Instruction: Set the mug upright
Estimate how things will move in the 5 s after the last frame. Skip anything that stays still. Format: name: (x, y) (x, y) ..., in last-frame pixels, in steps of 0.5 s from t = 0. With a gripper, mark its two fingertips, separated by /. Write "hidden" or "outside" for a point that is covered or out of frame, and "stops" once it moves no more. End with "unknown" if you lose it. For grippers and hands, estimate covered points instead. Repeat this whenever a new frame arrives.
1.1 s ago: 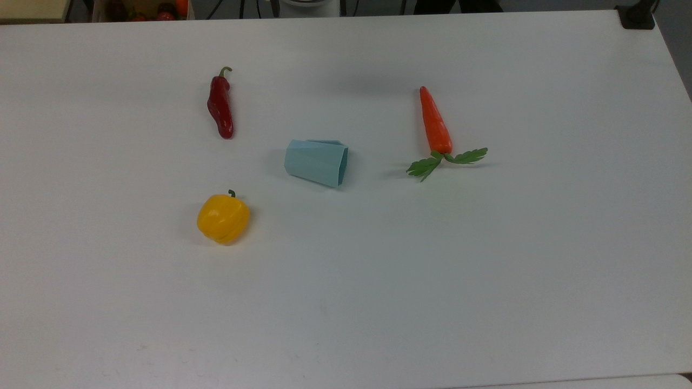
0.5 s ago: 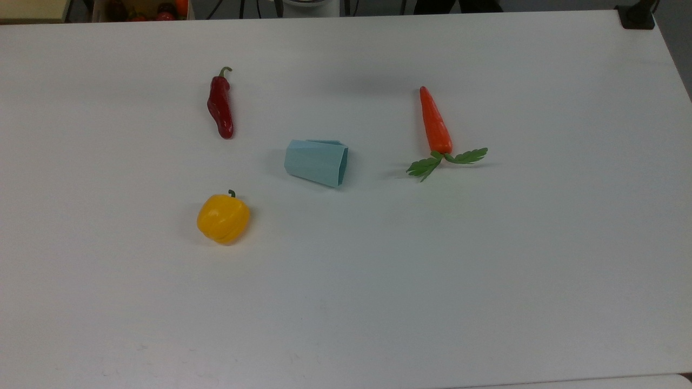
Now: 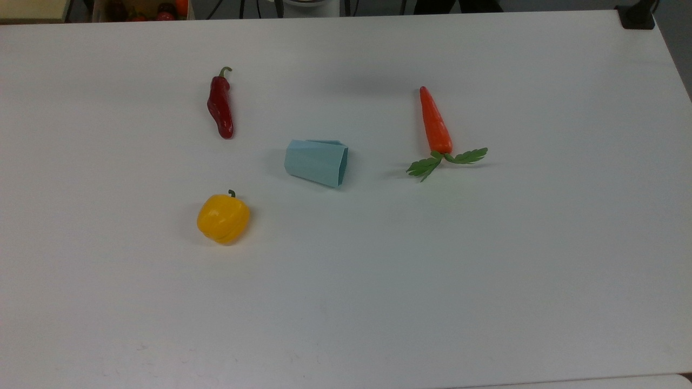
light blue hexagonal mug: (317, 162) (317, 162) (317, 162) (317, 162) (317, 162) (317, 162) (309, 159) (305, 153) (311, 137) (313, 113) (302, 139)
black two-finger gripper: (280, 17)/(348, 16) (304, 48)/(369, 51) (324, 92)/(381, 108) (332, 139)/(383, 159) (326, 151)/(374, 170) (311, 156)/(357, 174) (288, 153)/(333, 172) (282, 148)/(314, 160) (287, 140)/(304, 141) (289, 126)/(303, 120) (281, 155)/(294, 144)

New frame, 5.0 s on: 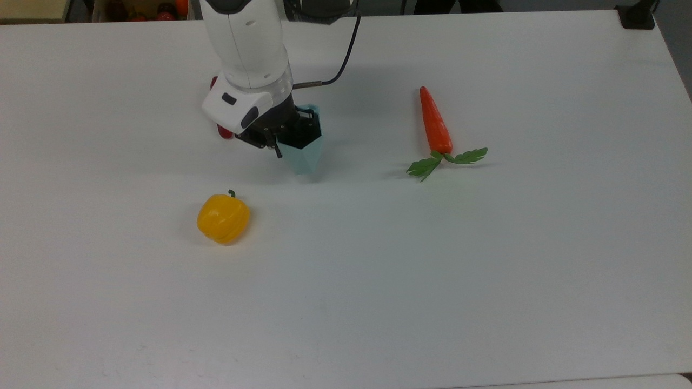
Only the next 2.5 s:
light blue hexagonal mug: (301, 142) (303, 156) stops
black two-finger gripper: (280, 158)/(293, 147) (284, 174)/(296, 162) (272, 177)/(314, 158) (261, 138)/(317, 127) (259, 33)/(327, 36) outside

